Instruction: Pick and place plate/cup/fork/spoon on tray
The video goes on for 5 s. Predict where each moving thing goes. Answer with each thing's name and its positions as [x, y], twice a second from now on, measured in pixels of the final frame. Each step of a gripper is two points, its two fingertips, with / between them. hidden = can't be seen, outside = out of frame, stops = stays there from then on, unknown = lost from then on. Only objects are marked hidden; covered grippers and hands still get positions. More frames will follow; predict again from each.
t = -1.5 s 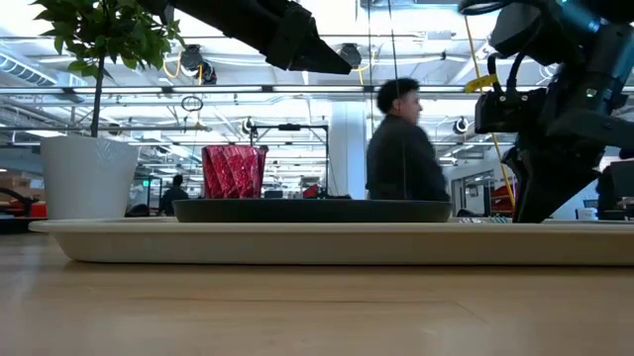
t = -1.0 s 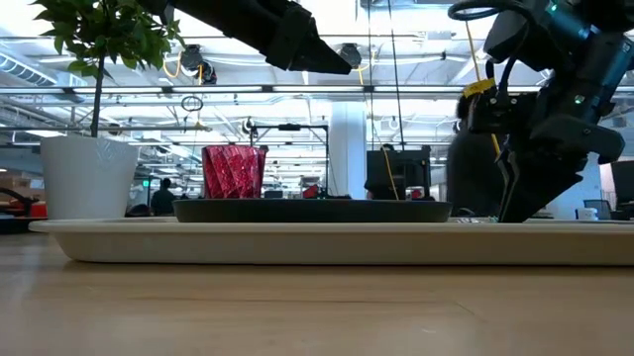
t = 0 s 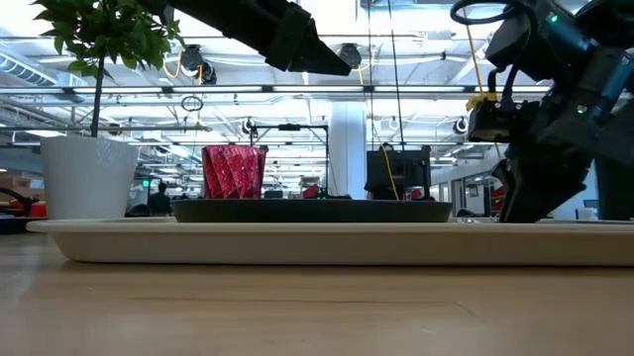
spoon with wooden handle: [470, 221] [469, 221] [468, 221] [466, 221] [464, 221] [530, 206] hidden hidden hidden hidden hidden
robot's right gripper: [504, 230]/[501, 231] [477, 205]/[475, 206] [469, 205]/[467, 203] [470, 212]/[468, 210] [460, 207]/[459, 205] [463, 226]/[462, 225] [457, 223]/[456, 222] [441, 209]/[441, 208] [472, 191]/[473, 192] [461, 135]/[467, 144] [395, 49]/[396, 60]

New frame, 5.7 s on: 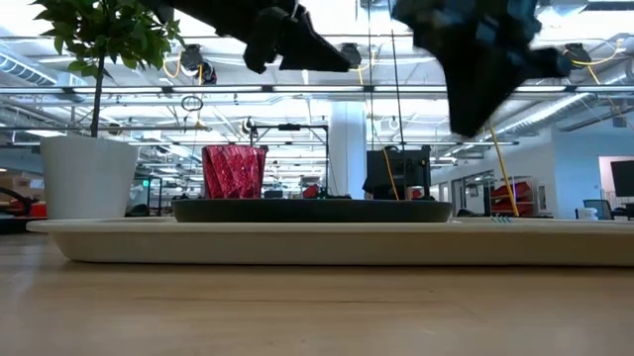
robot's left gripper: [349, 62]/[349, 64] [340, 65]/[340, 66] [340, 62]/[340, 63] [341, 46]/[340, 46] [339, 39]/[337, 38] [331, 42]/[328, 41] [319, 56]/[316, 55] [311, 50]/[307, 49] stops
robot's right gripper: [453, 124]/[461, 127] [490, 175]/[516, 173] [512, 218]/[529, 215] [509, 218]/[523, 216] [511, 232]/[526, 229] [513, 231]/[518, 230] [500, 230]/[500, 230] [499, 230]/[499, 230] [517, 228]/[517, 228] [520, 225]/[520, 225] [518, 221]/[519, 221]

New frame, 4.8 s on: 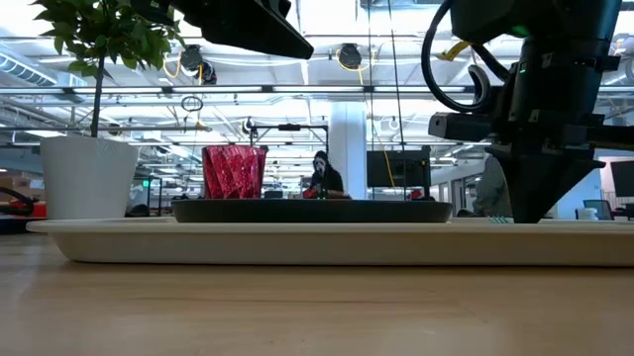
robot's right gripper: [523, 223]/[523, 223] [506, 207]/[508, 207] [476, 207]/[503, 207] [486, 221]/[504, 219] [496, 225]/[512, 223] [511, 241]/[527, 236] [518, 239]/[522, 238] [520, 229]/[524, 229] [504, 222]/[509, 222] [496, 222]/[505, 222] [490, 223]/[509, 222]

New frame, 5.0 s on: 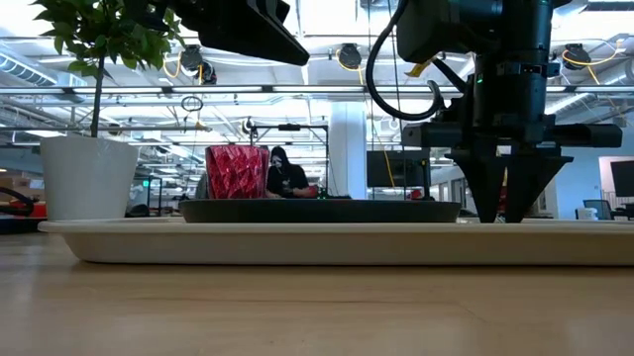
black plate: [319, 213] [319, 213] [319, 213] [320, 213] [323, 213] [341, 213] [343, 213] stops
robot's left gripper: [306, 57]/[302, 57] [306, 58]/[302, 57] [307, 57]/[303, 57] [323, 49]/[321, 50] [328, 28]/[327, 29] [325, 34]/[324, 35] [325, 35]/[324, 36] [321, 16]/[321, 15] outside outside [154, 32]/[150, 27]
robot's right gripper: [490, 223]/[509, 222] [502, 213]/[520, 211] [451, 153]/[467, 156] [406, 165]/[419, 170] [421, 204]/[435, 208] [442, 210]/[455, 212] [438, 199]/[451, 201] [406, 61]/[410, 67] [474, 13]/[470, 20] outside [544, 5]/[533, 17]

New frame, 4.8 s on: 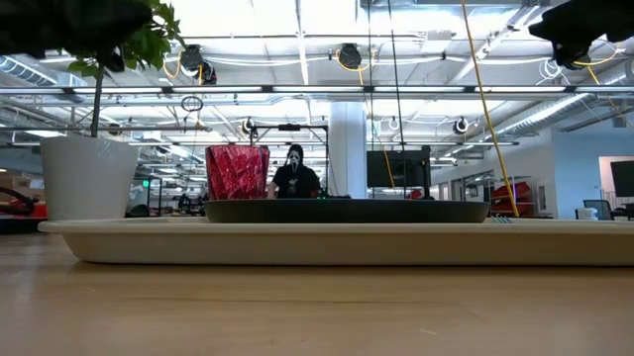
robot's left gripper: [152, 10]/[148, 6] [155, 45]/[151, 41] [162, 67]/[158, 63] [168, 74]/[164, 70] [165, 73]/[161, 69] [166, 76]/[162, 73] [166, 77]/[162, 73] [165, 88]/[161, 84] [163, 103]/[159, 99] [167, 104]/[163, 102] [172, 122]/[170, 119]
robot's right gripper: [546, 10]/[534, 20] [537, 25]/[525, 36] [527, 48]/[518, 56] [533, 29]/[522, 39] [539, 21]/[525, 32] [520, 34]/[509, 44] [503, 56]/[492, 66] [480, 69]/[470, 77] [497, 89]/[487, 96] [504, 95]/[493, 101] [505, 100]/[494, 108]

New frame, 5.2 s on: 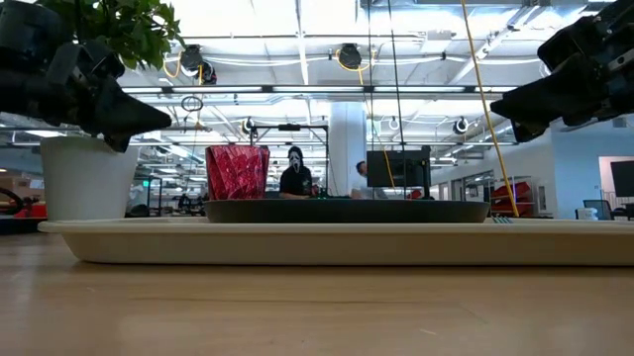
robot's left gripper: [171, 123]/[169, 120] [164, 120]/[162, 117] [164, 120]/[162, 117] [161, 118]/[161, 118] [162, 116]/[161, 115] [163, 111]/[162, 109] stops
robot's right gripper: [506, 106]/[496, 114] [507, 125]/[497, 132] [502, 102]/[491, 109] [497, 108]/[497, 108] stops

